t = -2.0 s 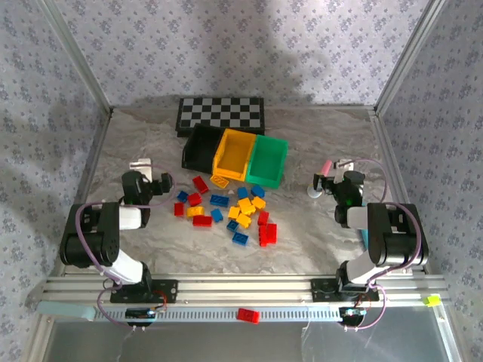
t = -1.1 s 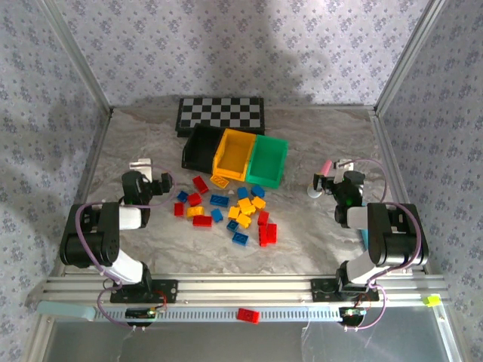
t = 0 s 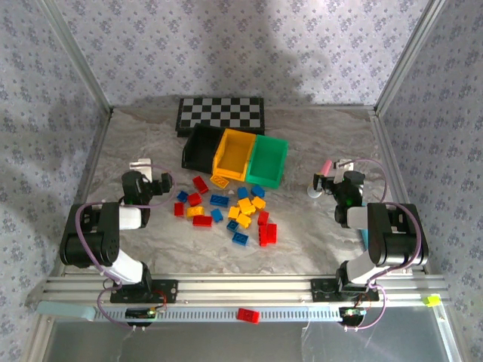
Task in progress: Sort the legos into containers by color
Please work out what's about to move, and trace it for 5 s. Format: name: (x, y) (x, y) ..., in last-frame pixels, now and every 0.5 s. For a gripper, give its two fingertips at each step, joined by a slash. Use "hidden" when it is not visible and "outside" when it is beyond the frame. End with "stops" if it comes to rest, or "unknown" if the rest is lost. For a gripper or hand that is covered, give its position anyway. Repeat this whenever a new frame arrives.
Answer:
pink toy microphone: (321, 179) (321, 179) (321, 179) (320, 179) (316, 177) (312, 175) (309, 171) (306, 169) stops
robot's left gripper: (140, 174)/(165, 172) (140, 174)/(165, 172) (140, 174)/(165, 172) (140, 174)/(165, 172) (140, 174)/(165, 172) (140, 161)/(164, 154) (194, 203)/(216, 200) (246, 220)/(265, 225) (255, 233)/(270, 240) (258, 234)/(269, 239) (259, 235)/(268, 239)
robot's right gripper: (319, 174)/(345, 174) (319, 174)/(345, 174) (319, 174)/(345, 174) (318, 166)/(345, 166) (315, 153)/(340, 158) (282, 174)/(307, 173) (287, 176)/(313, 176) (302, 171)/(328, 177) stops

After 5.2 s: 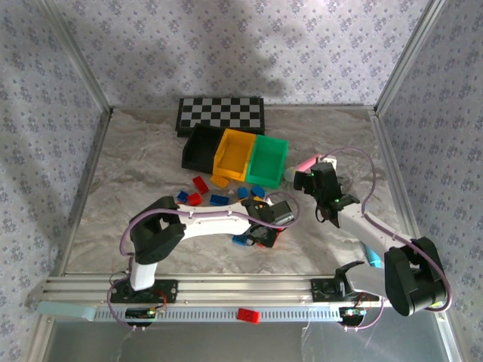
black bin: (202, 149) (202, 149) (202, 149) (202, 149) (202, 149) (202, 149) (205, 153) (207, 157) (208, 157) (210, 155) (211, 153)
yellow bin: (234, 155) (234, 155) (234, 155) (234, 155) (234, 155) (234, 155) (237, 159) (239, 163) (240, 163) (242, 162) (243, 160)
green bin: (266, 161) (266, 161) (266, 161) (266, 161) (266, 161) (266, 161) (270, 166) (273, 170) stops
long red brick: (263, 238) (263, 238) hidden hidden (231, 154) (229, 153) (232, 156) (235, 160) (235, 160) (237, 159) (238, 157)
pink toy microphone: (303, 167) (303, 167) (303, 167) (303, 167) (303, 167) (303, 167) (304, 168) (307, 170) (311, 173) (316, 175) (317, 176)
robot's left gripper: (258, 235)/(268, 239) (260, 236)/(267, 238) (247, 213)/(255, 216) (228, 150)/(236, 151) (227, 145)/(243, 147) (199, 138)/(215, 138) (198, 144)/(213, 143) (202, 151)/(218, 150) (190, 157)/(207, 155) (176, 174)/(193, 171) (172, 178)/(189, 174)
robot's right gripper: (302, 175)/(328, 179) (302, 175)/(328, 179) (301, 175)/(328, 179) (301, 176)/(328, 180) (300, 175)/(327, 178) (299, 174)/(325, 178) (297, 175)/(323, 178) (280, 179)/(306, 177) (218, 192)/(235, 185) (212, 191)/(228, 187) (210, 187)/(227, 181)

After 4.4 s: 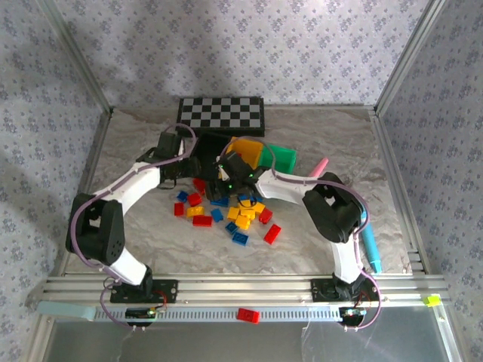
robot's left gripper: (177, 170)/(194, 167) (173, 177)/(190, 174) (172, 178)/(189, 174) (173, 179)/(190, 175) (174, 181)/(191, 177) (177, 183)/(194, 179) (187, 183)/(203, 180) (191, 183)/(207, 181) (189, 183)/(206, 180) (188, 182)/(204, 180) (182, 182)/(198, 179)
robot's right gripper: (210, 193)/(226, 189) (212, 186)/(229, 181) (213, 188)/(229, 182) (218, 189)/(226, 186) (222, 180)/(229, 178) (272, 167)/(280, 167) (270, 165)/(286, 165) (257, 182)/(274, 179) (253, 207)/(268, 204) (249, 206)/(263, 204) (250, 210)/(263, 207)

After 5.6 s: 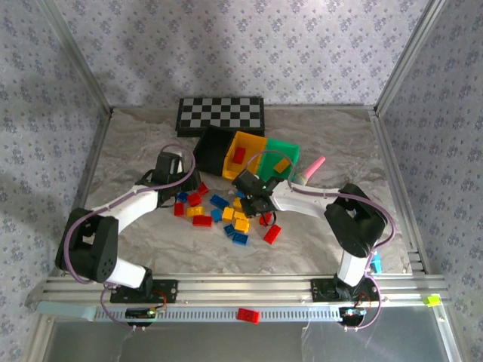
long red brick: (200, 186) (200, 186) (200, 186) (200, 186) (200, 186) (200, 186) (200, 186) (200, 186) hidden (242, 166) (243, 167)
robot's left gripper: (179, 181)/(196, 177) (175, 183)/(191, 178) (176, 183)/(192, 178) (181, 186)/(196, 181) (191, 179)/(207, 177) (191, 181)/(207, 181) (197, 184)/(209, 185) (202, 182)/(206, 183) (230, 154)/(235, 155) (229, 153)/(244, 157) (230, 189)/(244, 195)
robot's right gripper: (250, 210)/(258, 208) (219, 166)/(227, 164) (209, 150)/(224, 147) (247, 177)/(262, 174) (286, 183)/(302, 183) (299, 190)/(315, 191) (302, 192)/(319, 193) stops

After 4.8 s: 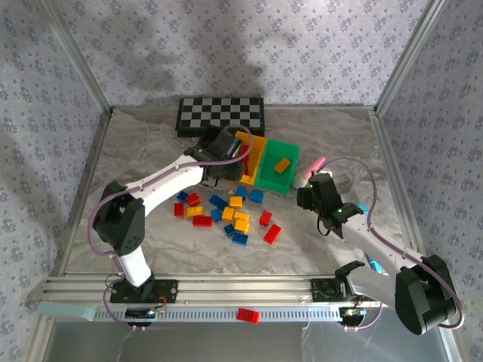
black bin: (212, 151) (212, 151) (212, 151) (212, 151) (212, 151) (212, 151) (212, 151) (212, 151) (211, 152) (208, 158) (205, 164)
long red brick: (244, 153) (244, 153) (244, 153) hidden hidden hidden hidden (243, 152) (242, 153) (238, 156) (235, 160)
long red brick: (243, 167) (243, 167) (243, 167) hidden hidden hidden hidden (241, 167) (240, 167) (239, 171) (237, 175)
small red brick: (265, 218) (265, 218) hidden hidden hidden hidden hidden (255, 152) (254, 152) (251, 155) (248, 158)
robot's left gripper: (222, 167)/(238, 171) (247, 206)/(260, 214) (259, 212)/(272, 222) (259, 217)/(265, 222) (248, 181)/(255, 185) (239, 152)/(250, 155) (217, 148)/(232, 150) (208, 149)/(219, 148) (208, 155)/(218, 154) (202, 169)/(212, 168) (199, 172)/(211, 171)

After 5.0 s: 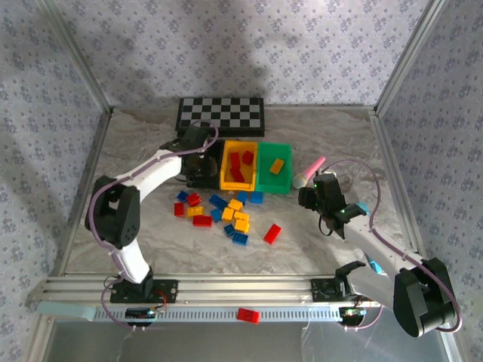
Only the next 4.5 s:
black bin: (205, 164) (205, 164) (205, 164) (205, 164) (205, 162) (207, 156) (209, 151) (212, 150) (218, 155) (217, 157)
yellow bin: (239, 165) (239, 165) (239, 165) (239, 165) (239, 164) (239, 161) (240, 157) (242, 157) (250, 159) (249, 161)
green bin: (273, 167) (273, 167) (273, 167) (273, 167) (273, 167) (273, 166) (273, 165) (275, 165) (284, 166) (285, 166)
long red brick: (235, 160) (235, 160) (235, 160) (235, 160) (235, 159) (237, 155) (240, 152) (242, 152) (248, 154) (247, 155)
long red brick: (237, 175) (237, 175) (237, 175) (237, 175) (237, 174) (238, 170) (238, 165) (241, 165) (248, 167) (248, 169)
small red brick: (248, 158) (248, 158) (248, 158) (248, 158) (248, 158) hidden hidden hidden (260, 152) (260, 153)
small yellow brick: hidden hidden hidden (201, 168) (201, 167) (203, 161) (205, 154) (208, 154) (213, 158) (212, 161)
pink toy microphone: (309, 172) (309, 172) (309, 172) (309, 172) (309, 172) (309, 172) (309, 172) (309, 172) (316, 176) (325, 181)
robot's left gripper: (199, 171)/(211, 170) (181, 168)/(195, 167) (167, 178)/(180, 175) (168, 179)/(182, 176) (170, 179)/(183, 176) (171, 179)/(185, 176) (173, 178)/(186, 176) (174, 181)/(188, 178) (186, 156)/(200, 153) (202, 153)/(209, 152)
robot's right gripper: (304, 192)/(320, 194) (299, 190)/(314, 192) (271, 165)/(284, 166) (268, 168)/(276, 169) (273, 170)/(281, 172) (271, 171)/(280, 174) (269, 169)/(280, 173) (272, 172)/(282, 175) (278, 175)/(288, 176) (277, 175)/(289, 176)

